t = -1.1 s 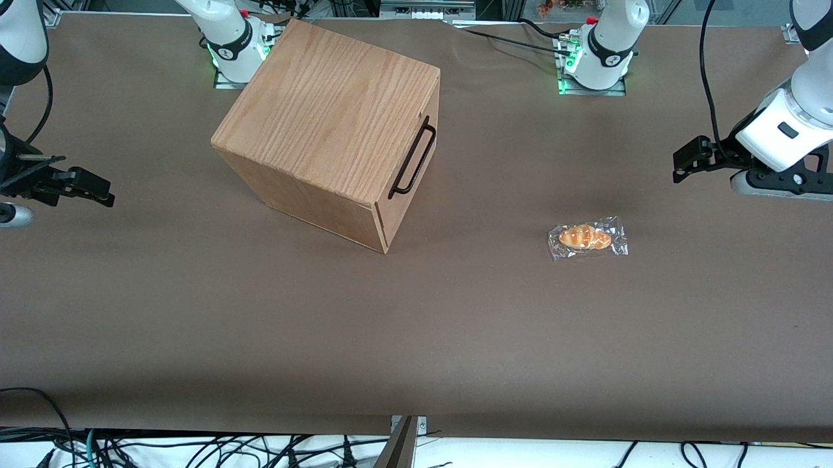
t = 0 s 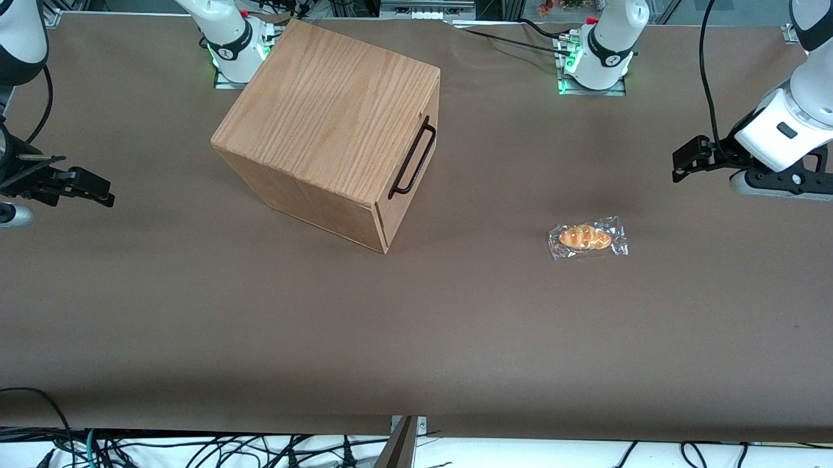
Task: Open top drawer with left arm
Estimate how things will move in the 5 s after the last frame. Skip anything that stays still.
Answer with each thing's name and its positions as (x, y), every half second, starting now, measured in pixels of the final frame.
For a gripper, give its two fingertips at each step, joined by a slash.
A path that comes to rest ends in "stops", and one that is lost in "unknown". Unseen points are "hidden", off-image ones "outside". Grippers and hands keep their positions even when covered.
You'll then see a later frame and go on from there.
wooden top drawer with black handle: (344, 134) (344, 134) (344, 134) (344, 134) (344, 134) (344, 134) (344, 134) (344, 134) (344, 134) (354, 138) (376, 146)
gripper: (676, 177)/(729, 182) (675, 171)/(728, 175) (662, 168)/(714, 174) (578, 167)/(621, 181) (476, 162)/(518, 181) (427, 166)/(466, 185) (416, 158)/(452, 179) (415, 161)/(449, 181) (419, 163)/(453, 183) (428, 167)/(462, 187) (453, 177)/(488, 194)

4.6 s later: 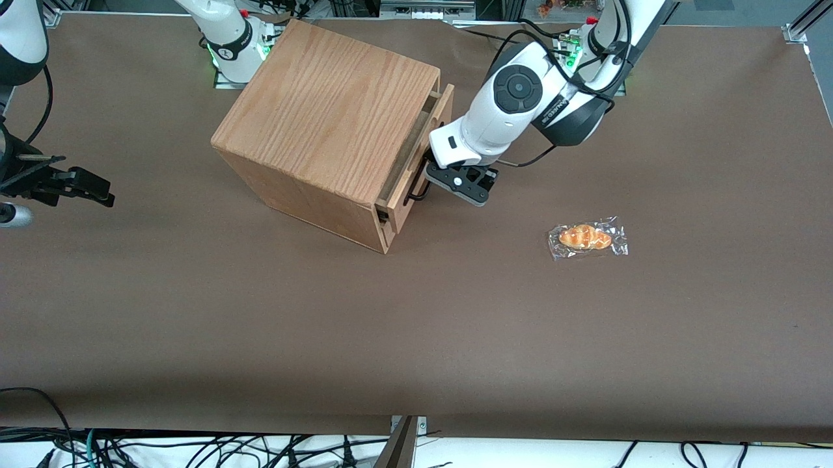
wooden top drawer with black handle: (358, 139) (382, 149) (408, 159) (435, 169) (452, 176) stops
gripper: (434, 169)/(468, 188) (461, 180)/(497, 197) (479, 187)/(514, 204) (515, 199)/(551, 215) (524, 203)/(561, 219) (524, 203)/(561, 219) (525, 198)/(561, 214) (548, 179)/(588, 197) (633, 183)/(683, 194) (672, 180)/(725, 188) (672, 178)/(725, 186)

